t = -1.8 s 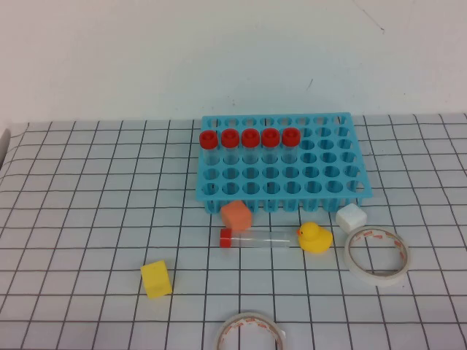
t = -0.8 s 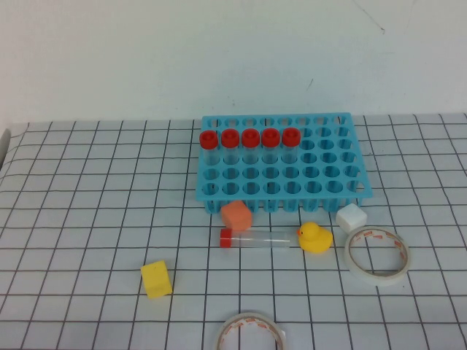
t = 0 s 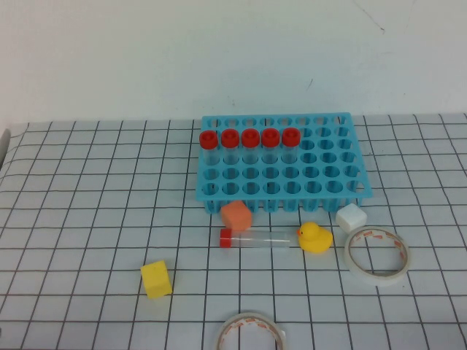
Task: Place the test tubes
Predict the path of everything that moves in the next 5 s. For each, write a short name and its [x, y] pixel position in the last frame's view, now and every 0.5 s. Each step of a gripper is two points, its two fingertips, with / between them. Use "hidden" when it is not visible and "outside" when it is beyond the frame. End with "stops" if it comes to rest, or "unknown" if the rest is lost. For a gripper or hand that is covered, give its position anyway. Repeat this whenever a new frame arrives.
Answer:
left gripper: outside [22, 336]/[6, 327] [70, 294]/[60, 286] [117, 264]/[108, 255] [233, 262]/[224, 240] [280, 246]/[261, 235] [277, 239]/[249, 245] [270, 233]/[255, 257] [276, 233]/[270, 262] [280, 227]/[271, 257] [282, 227]/[273, 257]

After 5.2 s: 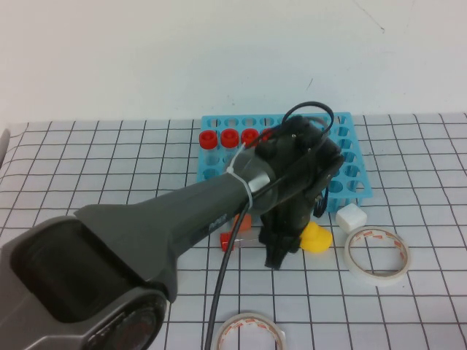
left gripper: [283, 229]/[276, 261] [285, 230]/[281, 263] [282, 227]/[277, 257] [279, 226]/[272, 256] [276, 224]/[267, 254] [277, 230]/[267, 247] [282, 239]/[270, 238] [287, 249]/[273, 228] [270, 248]/[259, 227] [252, 248]/[245, 225] [242, 248]/[237, 225]

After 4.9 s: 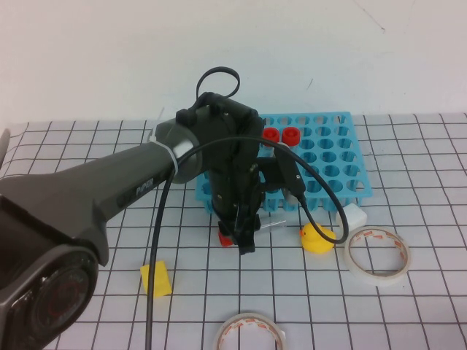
clear test tube with red cap: [255, 230] [255, 231] [253, 241] [230, 254] [207, 268] [199, 287] [194, 306] [192, 316] stops
left gripper: [242, 248]/[237, 224] [242, 249]/[238, 229] [236, 253]/[233, 239] [208, 262]/[211, 250] [179, 272]/[188, 260] [177, 279]/[190, 272] [181, 285]/[197, 283] [182, 289]/[200, 289] [182, 291]/[200, 291] stops

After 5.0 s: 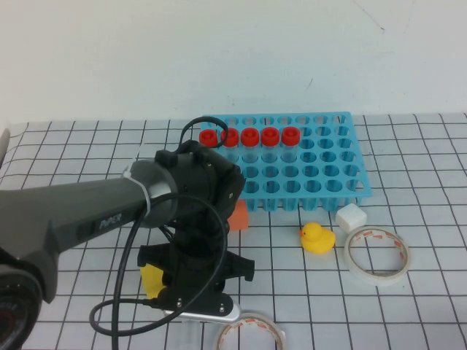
clear test tube with red cap: [191, 316] [193, 301] [180, 308] [190, 315] [201, 318] [204, 318] [206, 319] [207, 319] [207, 319] [200, 319] [191, 318]
white tape roll: [250, 341] [250, 341] [250, 341] [250, 341] [250, 341] [250, 341] [250, 341] [250, 341] [250, 341] [241, 334] [228, 326]
left gripper: [182, 293]/[200, 295] [185, 274]/[202, 275] [170, 277]/[188, 277] [181, 290]/[199, 291] [188, 298]/[214, 299] [171, 272]/[205, 269] [181, 285]/[195, 266] [227, 294]/[205, 274] [225, 314]/[193, 298] [214, 326]/[181, 311] [204, 336]/[170, 320]

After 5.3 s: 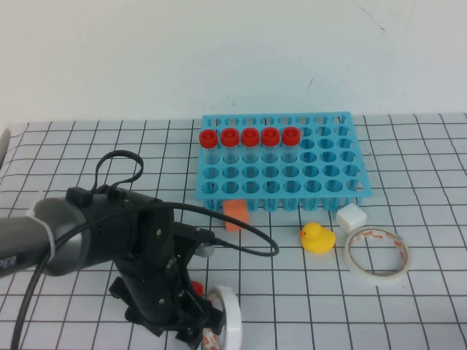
clear test tube with red cap: [186, 317] [177, 317] [180, 319] [190, 294] [201, 234] [210, 186] [238, 160] [273, 165] [282, 165] [284, 167] [286, 169]
white tape roll: [221, 321] [254, 320] [264, 325] stops
left gripper: [198, 341]/[163, 326] [189, 347]/[155, 333] [185, 348]/[159, 337] [191, 321]/[173, 313] [206, 259]/[187, 250] [223, 207]/[198, 198] [255, 179]/[227, 169] [291, 185]/[262, 172] [301, 184]/[272, 171] [303, 187]/[273, 174] [305, 191]/[275, 177]
right gripper: outside outside outside outside outside outside outside [449, 265]/[461, 246] [353, 173]/[365, 143] [261, 150]/[276, 106] [247, 147]/[262, 109]

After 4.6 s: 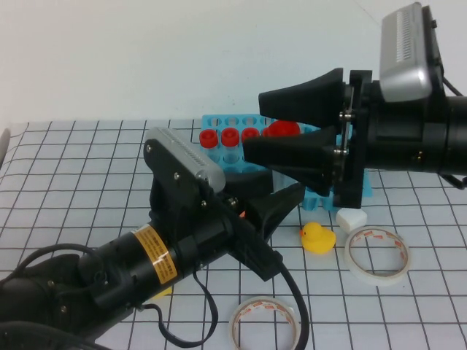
clear test tube with red cap: [285, 168] [286, 170] [289, 166] [292, 164] [308, 153] [334, 133] [369, 117] [395, 114] [406, 114] [389, 108] [326, 118]
left gripper: [304, 188]/[274, 175] [306, 192]/[275, 178] [308, 192]/[276, 176] [312, 192]/[277, 176] [256, 210]/[228, 195] [161, 238]/[145, 227] [80, 272]/[70, 263] [65, 310]/[53, 302] [97, 333]/[87, 324] [106, 341]/[96, 332] [109, 345]/[100, 336]
right gripper: [244, 150]/[260, 104] [248, 146]/[262, 110] [248, 152]/[266, 117] [249, 157]/[263, 129] [266, 143]/[278, 120] [292, 118]/[308, 96] [328, 97]/[348, 76] [355, 92]/[378, 71] [371, 89]/[392, 75] [362, 81]/[381, 73] [301, 97]/[322, 86]

